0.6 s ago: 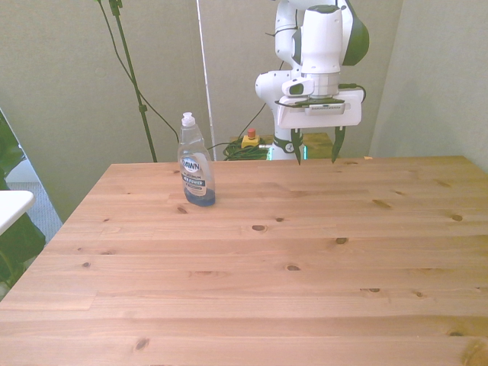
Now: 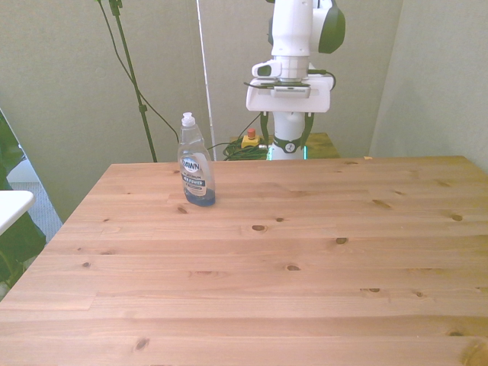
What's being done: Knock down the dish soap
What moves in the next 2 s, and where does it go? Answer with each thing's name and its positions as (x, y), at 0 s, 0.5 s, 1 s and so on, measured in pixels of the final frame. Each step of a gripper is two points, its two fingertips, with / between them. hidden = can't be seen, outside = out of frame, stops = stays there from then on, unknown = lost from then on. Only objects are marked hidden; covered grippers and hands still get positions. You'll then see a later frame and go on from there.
clear Dawn dish soap bottle: (196, 165) (196, 165) (196, 165) (182, 176) (150, 227)
robot gripper: (266, 147)/(302, 148) (228, 138)/(251, 140) (205, 143)/(212, 144) (185, 162)/(188, 163) (151, 174)/(154, 174)

